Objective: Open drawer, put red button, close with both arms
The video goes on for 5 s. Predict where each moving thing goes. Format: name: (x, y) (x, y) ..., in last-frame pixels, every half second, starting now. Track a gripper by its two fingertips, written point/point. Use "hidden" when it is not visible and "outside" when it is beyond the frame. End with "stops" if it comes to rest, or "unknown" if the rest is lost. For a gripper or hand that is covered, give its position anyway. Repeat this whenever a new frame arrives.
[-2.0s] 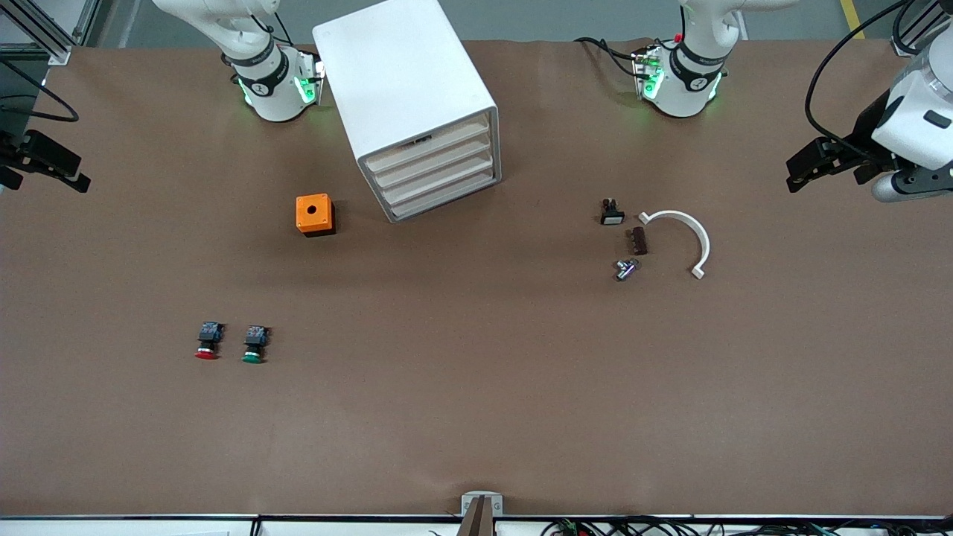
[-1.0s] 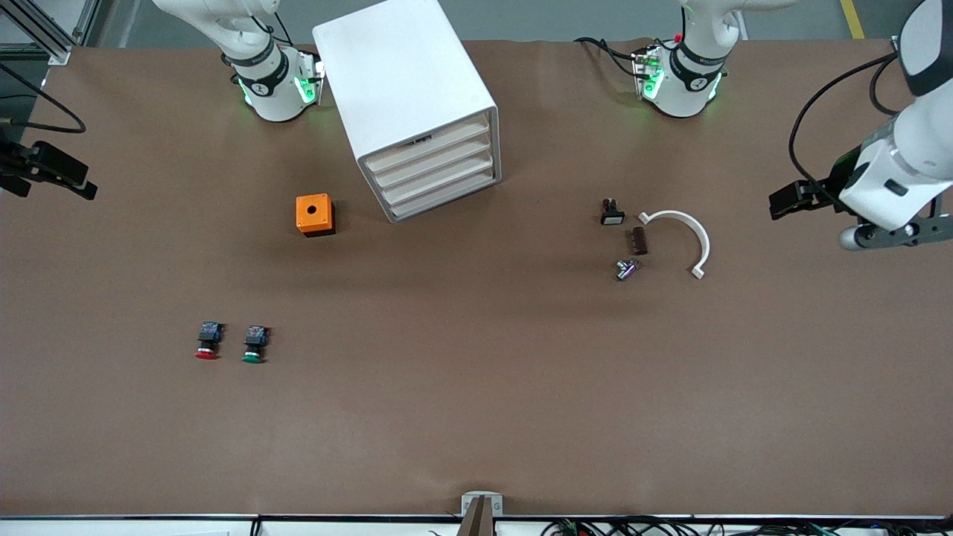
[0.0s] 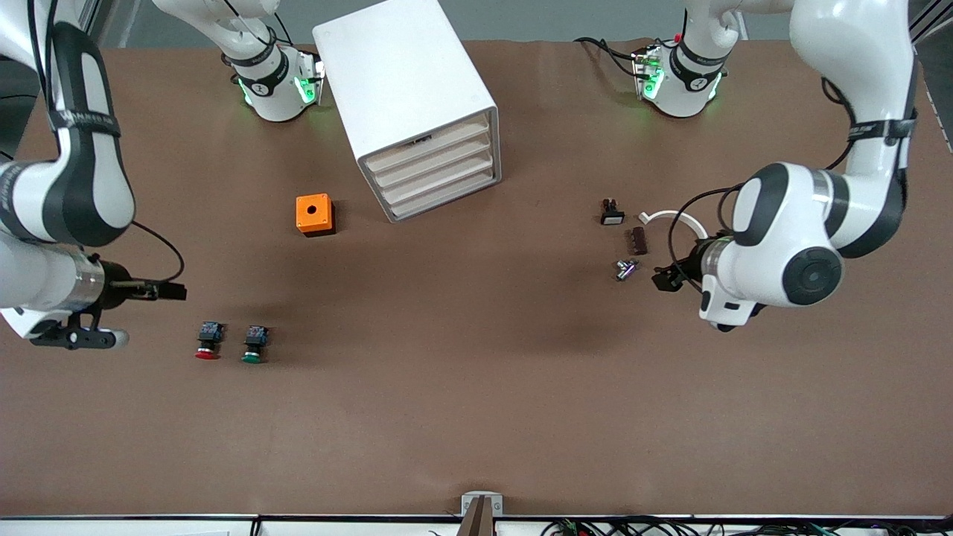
red push button: (209, 339) (209, 339) (209, 339) (209, 339) (209, 339) (208, 339) (201, 335) (214, 310) (243, 281) (324, 247) (392, 222)
white cabinet drawer: (412, 110) (412, 110) (412, 110) (412, 110) (412, 110) (412, 110) (412, 110) (419, 126) (429, 148) (447, 182) (448, 193)
robot's left gripper: (658, 270)/(695, 243) (605, 278)/(625, 240) (572, 271)/(577, 232) (513, 237)/(514, 200) (470, 204)/(464, 175) (450, 175)/(443, 156) (446, 168)/(441, 155) (442, 160)/(440, 156) (457, 191)/(455, 187) (480, 225)/(479, 220) (502, 252)/(499, 235)
robot's right gripper: (135, 293)/(182, 296) (160, 329)/(202, 333) (180, 336)/(219, 339) (186, 332)/(224, 335) (192, 332)/(221, 335) (200, 334)/(216, 335) (195, 327)/(211, 329) (181, 310)/(199, 313) (236, 267)/(254, 275) (329, 226)/(344, 239) (405, 196)/(416, 212)

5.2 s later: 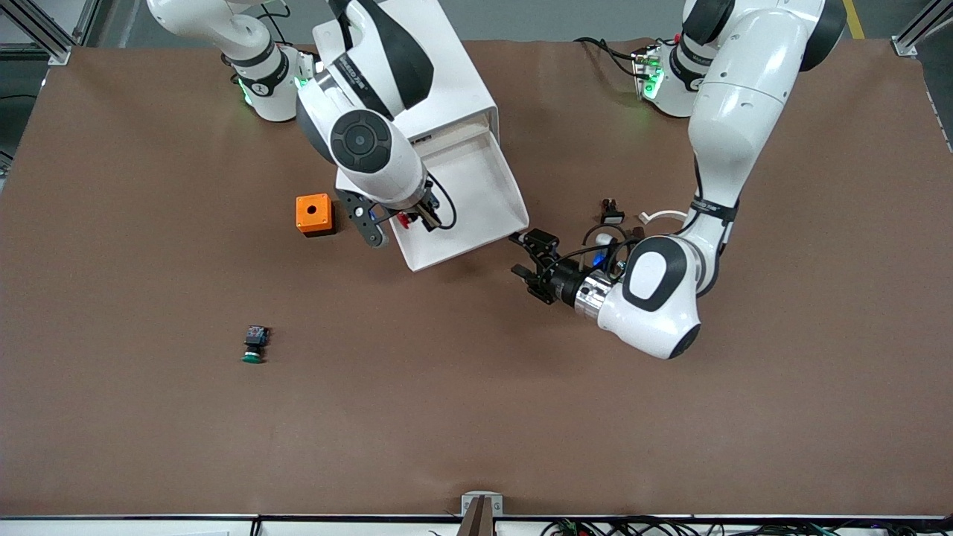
red push button: (417, 213) (448, 216) (453, 222) (455, 223) (456, 223) (456, 223) (454, 220) (434, 181) (430, 170) (426, 160) (424, 156)
white cabinet drawer: (448, 197) (448, 197) (448, 197) (448, 197) (448, 197) (448, 197) (446, 193) (428, 150) (422, 133) (415, 116) (412, 110)
robot's left gripper: (512, 264)/(510, 237) (574, 298)/(571, 259) (603, 308)/(622, 266) (615, 304)/(655, 280) (593, 292)/(633, 273) (557, 277)/(597, 262) (490, 243)/(528, 227) (454, 204)/(490, 187) (436, 179)/(472, 162) (471, 229)/(508, 210) (587, 294)/(630, 275)
robot's right gripper: (418, 197)/(429, 213) (449, 202)/(458, 219) (455, 208)/(464, 224) (456, 211)/(464, 227) (446, 191)/(465, 228) (373, 133)/(404, 174) (179, 123)/(229, 148) (60, 166)/(117, 173) (40, 185)/(102, 188) (34, 195)/(98, 194) (33, 195)/(97, 193)

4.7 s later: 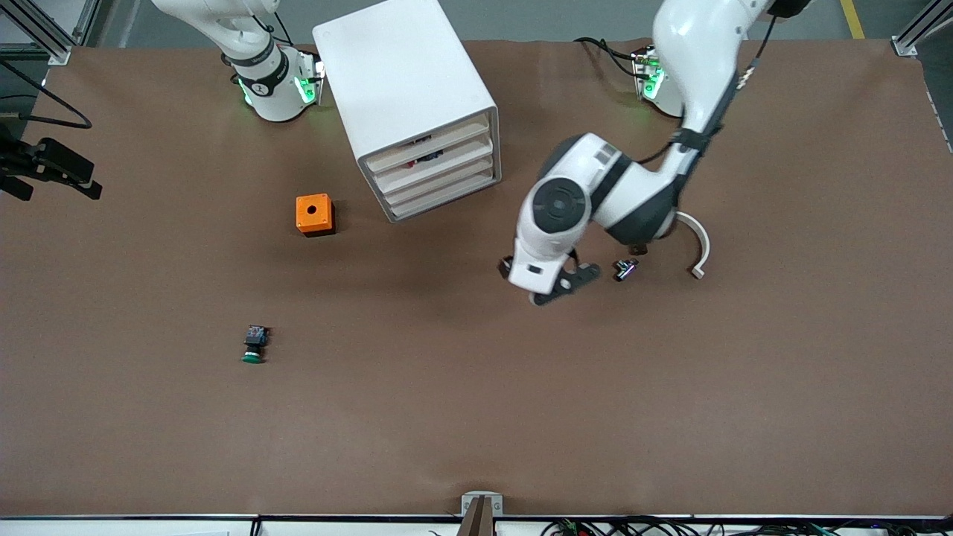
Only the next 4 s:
robot's left gripper: (514, 269)/(552, 249) (632, 302)/(679, 285) (732, 275)/(791, 271) (797, 237)/(863, 235) (850, 237)/(910, 228) (808, 200)/(875, 197) (814, 182)/(877, 177) (809, 182)/(872, 178) (804, 185)/(868, 181)

